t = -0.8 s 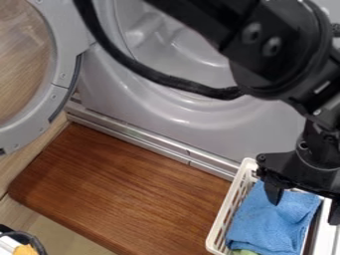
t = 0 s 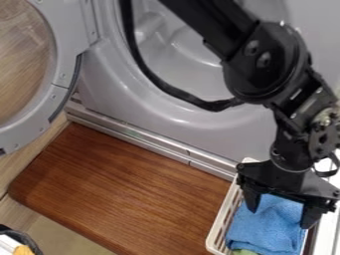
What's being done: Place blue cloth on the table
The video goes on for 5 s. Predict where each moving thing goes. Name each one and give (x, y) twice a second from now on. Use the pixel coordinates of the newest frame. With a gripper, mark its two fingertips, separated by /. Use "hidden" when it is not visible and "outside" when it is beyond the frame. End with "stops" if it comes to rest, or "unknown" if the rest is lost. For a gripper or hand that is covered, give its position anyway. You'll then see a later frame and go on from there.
blue cloth: (273, 222) (272, 223) (271, 226) (271, 224) (265, 211) (240, 177) (199, 153) (175, 177) (172, 198) (178, 203) (183, 209)
black robot gripper: (253, 212)/(305, 228) (247, 226)/(290, 239) (256, 233)/(279, 239) (260, 233)/(276, 236) (251, 218)/(268, 221) (225, 184)/(241, 186) (184, 161)/(199, 161) (162, 184)/(175, 183) (161, 203)/(178, 203) (165, 203)/(195, 204) (169, 203)/(211, 205)

